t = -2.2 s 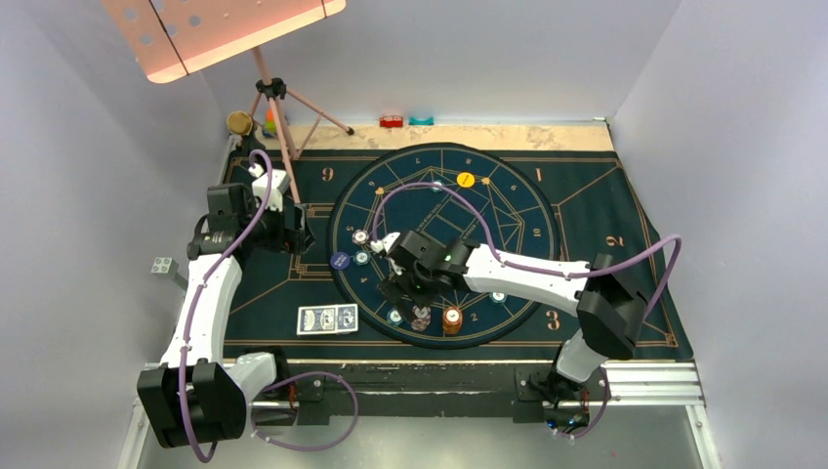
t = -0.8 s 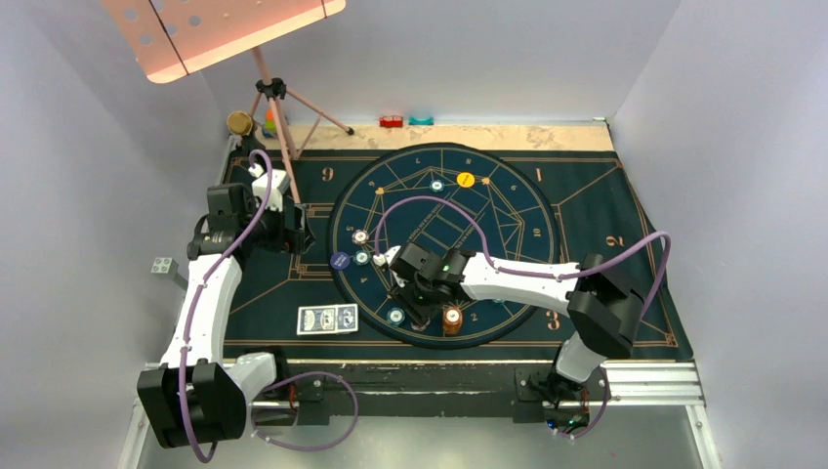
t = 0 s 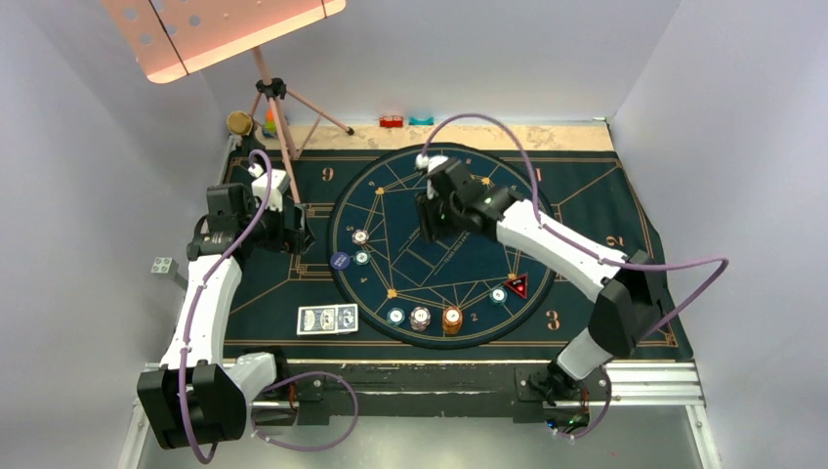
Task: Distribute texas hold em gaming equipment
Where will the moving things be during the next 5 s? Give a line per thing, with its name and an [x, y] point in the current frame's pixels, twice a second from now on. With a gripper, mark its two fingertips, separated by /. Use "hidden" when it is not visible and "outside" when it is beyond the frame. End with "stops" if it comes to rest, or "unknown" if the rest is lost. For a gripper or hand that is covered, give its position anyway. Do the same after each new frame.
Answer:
right gripper: [428, 240]/[441, 234] [444, 189]/[460, 187] [446, 194]/[462, 192] [448, 199]/[464, 197] [442, 198]/[468, 195] [424, 255]/[448, 246] [413, 321]/[434, 306] [415, 329]/[433, 312] [416, 327]/[431, 313] [417, 325]/[430, 315] [416, 318]/[430, 308]

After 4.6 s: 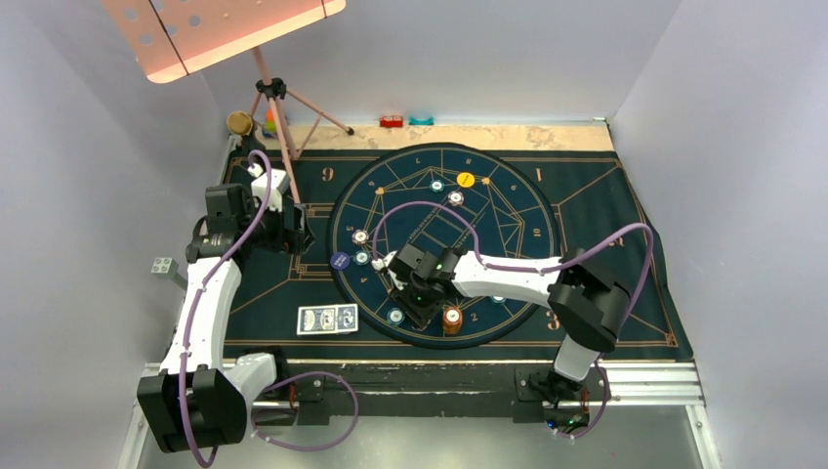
right gripper: [417, 325]/[430, 315] [415, 315]/[430, 306] [474, 260]/[489, 256] [489, 262]/[506, 260] [503, 265]/[521, 265] [496, 263]/[526, 266] [477, 250]/[506, 252] [439, 296]/[466, 288] [434, 320]/[461, 310] [440, 325]/[462, 314] [443, 325]/[461, 315]

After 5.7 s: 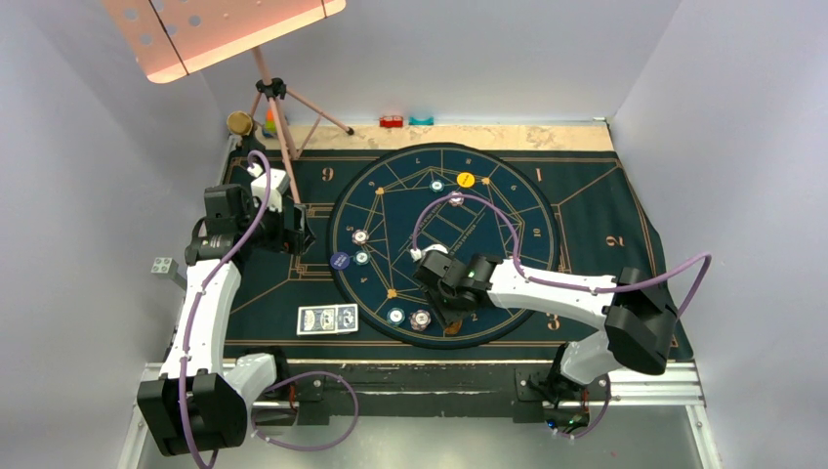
orange poker chip stack: [452, 316] [429, 292] [403, 265] [386, 262] [374, 272] stops
right gripper: [445, 325]/[461, 316] [422, 299]/[437, 290] [395, 270]/[411, 261] [378, 266]/[394, 257] [368, 277]/[382, 267] [367, 286]/[389, 271] [400, 296]/[424, 283] [432, 306]/[458, 295] [443, 317]/[469, 307] [441, 326]/[466, 316] [442, 328]/[464, 317]

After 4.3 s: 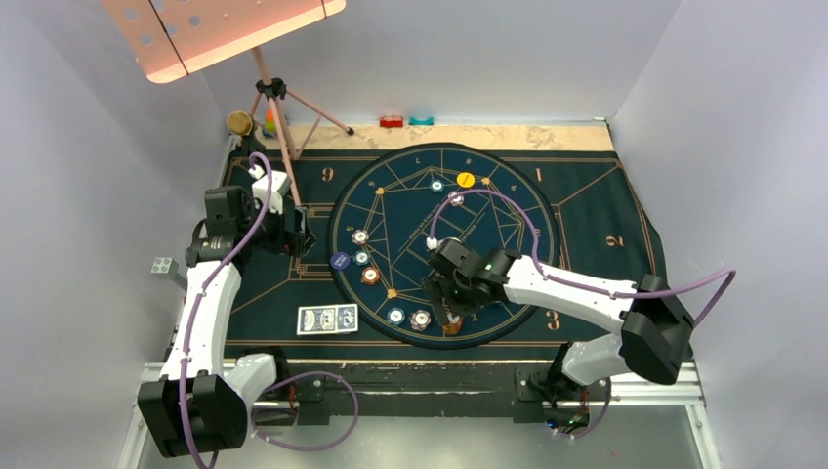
orange poker chip stack: [452, 320] [452, 320] hidden hidden hidden [483, 200] stops
right gripper: [441, 324]/[467, 314] [441, 330]/[464, 319] [444, 325]/[463, 315] [446, 319]/[462, 311] [460, 231]/[476, 228] [472, 204]/[489, 203] [467, 203]/[491, 202] [456, 245]/[482, 241] [446, 288]/[473, 280] [437, 325]/[464, 315] [436, 335]/[462, 322]

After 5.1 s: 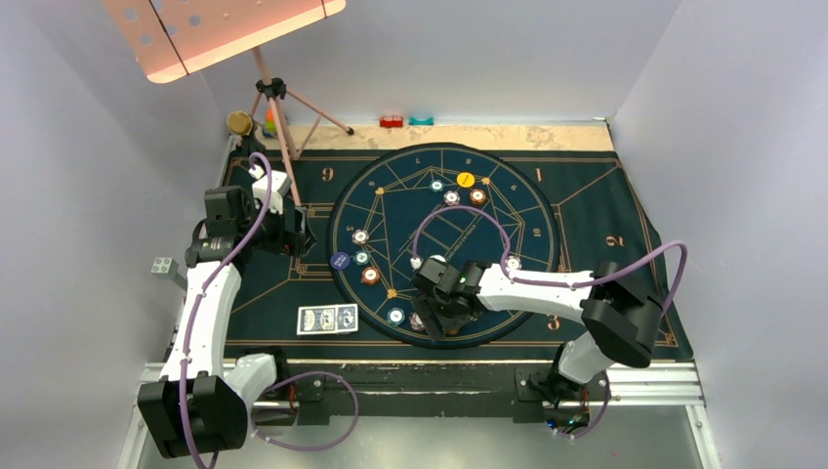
orange poker chip stack: [452, 323] hidden hidden hidden hidden [495, 317] stops
playing card deck with box: [327, 319] [327, 319] [327, 319] [327, 319] [327, 319] [327, 319] [327, 319] [328, 318] [328, 318] [329, 317] [344, 269]
left gripper: [313, 241]/[299, 254] [313, 241]/[299, 254] [313, 241]/[299, 254] [313, 241]/[299, 254] [319, 252]/[306, 267] [332, 274]/[319, 293] [330, 303]/[325, 334] [331, 305]/[327, 334] [332, 305]/[329, 331] [332, 306]/[331, 329] [342, 256]/[340, 282]
right gripper: [436, 338]/[462, 324] [442, 334]/[460, 323] [448, 324]/[463, 316] [473, 321]/[489, 315] [480, 309]/[499, 305] [464, 288]/[489, 287] [462, 283]/[487, 280] [459, 281]/[479, 276] [456, 279]/[471, 272] [453, 277]/[462, 268] [394, 262]/[401, 251]

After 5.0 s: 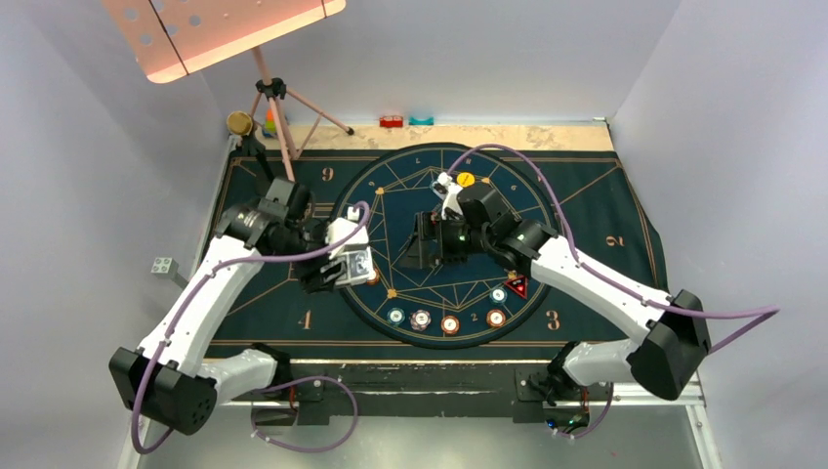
right gripper: [396, 263]/[402, 251] [371, 250]/[377, 239] [352, 241]/[357, 231] [349, 239]/[353, 232] [348, 240]/[352, 234] [349, 243]/[352, 238] [350, 241]/[353, 236] [351, 241]/[353, 236] [353, 244]/[355, 238] [357, 249]/[358, 243] [361, 253]/[361, 246]

